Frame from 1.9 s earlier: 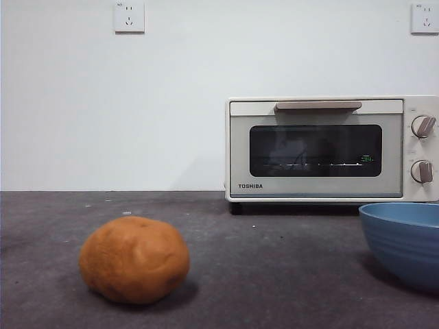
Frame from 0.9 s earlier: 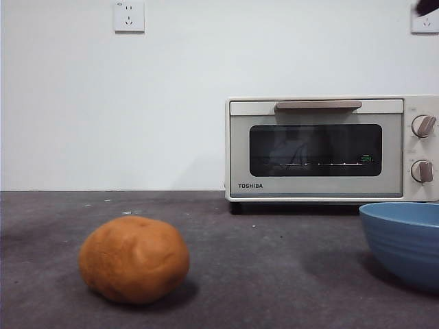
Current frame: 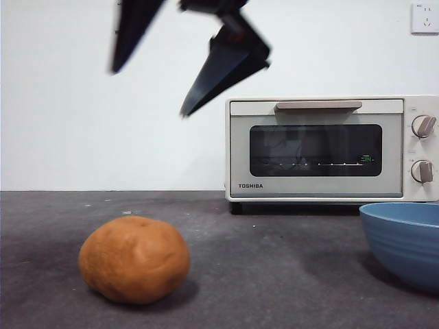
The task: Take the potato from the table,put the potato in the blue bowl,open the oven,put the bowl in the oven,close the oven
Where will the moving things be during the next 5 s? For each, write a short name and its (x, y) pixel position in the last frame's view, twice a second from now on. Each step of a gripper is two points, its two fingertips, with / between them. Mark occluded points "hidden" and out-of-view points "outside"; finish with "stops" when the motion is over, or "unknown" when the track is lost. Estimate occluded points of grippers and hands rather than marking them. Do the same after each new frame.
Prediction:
orange-brown potato: (134, 260) (134, 260) (135, 260) (173, 215) (285, 94) (422, 183) (415, 212) (423, 229) (425, 234) stops
left gripper: outside outside outside outside outside outside (5, 37)/(10, 33) (66, 30)/(73, 24) (146, 16)/(153, 10) (238, 30)/(243, 26) (278, 69)/(281, 65)
right gripper: (114, 72)/(183, 116) (59, 205)/(167, 220) (74, 249)/(175, 242) (136, 214)/(211, 194) (258, 94)/(308, 75) (405, 182)/(422, 172) (394, 215)/(411, 204) (383, 197)/(432, 190) (404, 101)/(438, 96) outside outside

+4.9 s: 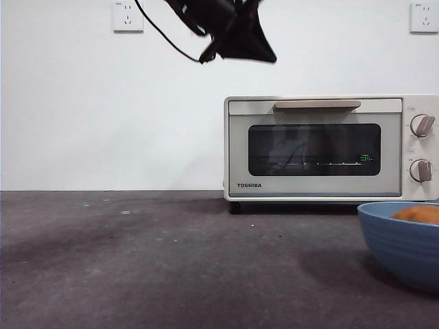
oven door with glass window: (316, 149) (316, 149) (316, 149) (318, 149) (320, 150) (324, 157) (330, 174) (334, 191) (336, 203) stops
left gripper: (274, 62)/(276, 59) (289, 84)/(292, 82) (301, 102)/(305, 100) (307, 105)/(311, 103) (319, 111)/(323, 109) (305, 130)/(311, 126) (292, 172)/(297, 169) (287, 134)/(293, 131) (264, 51)/(272, 47) outside outside

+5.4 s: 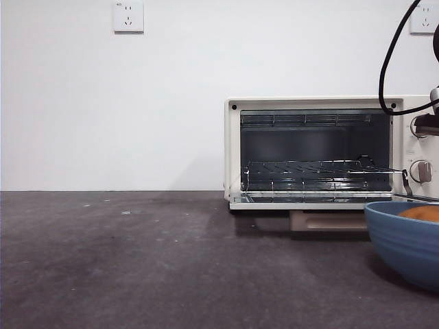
orange-brown potato: (432, 234) (361, 137) hidden (319, 142) (320, 142) hidden hidden hidden hidden hidden hidden
blue bowl: (431, 244) (361, 145) (326, 130) (319, 148) stops
right gripper: outside (411, 144)/(414, 151) (364, 129)/(366, 133) (350, 146)/(353, 150) (347, 143)/(354, 149) (343, 129)/(360, 138) (344, 114)/(363, 122) outside outside outside outside

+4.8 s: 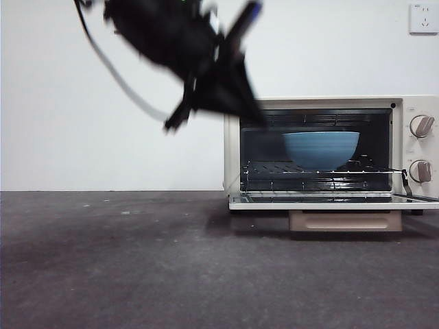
blue bowl: (322, 150) (322, 150) (322, 150) (322, 150) (322, 149) (324, 142) (318, 139) (313, 141) stops
oven door with glass window: (336, 203) (336, 203) (336, 203) (336, 203) (337, 201) (337, 181) (330, 158) (320, 148) stops
left gripper: (263, 127)/(268, 123) (231, 195)/(234, 192) (217, 220)/(221, 217) (229, 223)/(232, 220) (236, 223)/(239, 219) (248, 203)/(251, 200) (255, 166)/(257, 164) (251, 125)/(253, 123) (244, 112)/(246, 110) outside outside

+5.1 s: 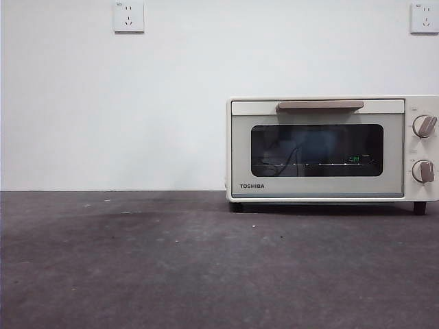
right gripper: outside outside outside outside (393, 38)/(398, 41) (381, 25)/(385, 28) (387, 18)/(391, 21) outside outside outside outside

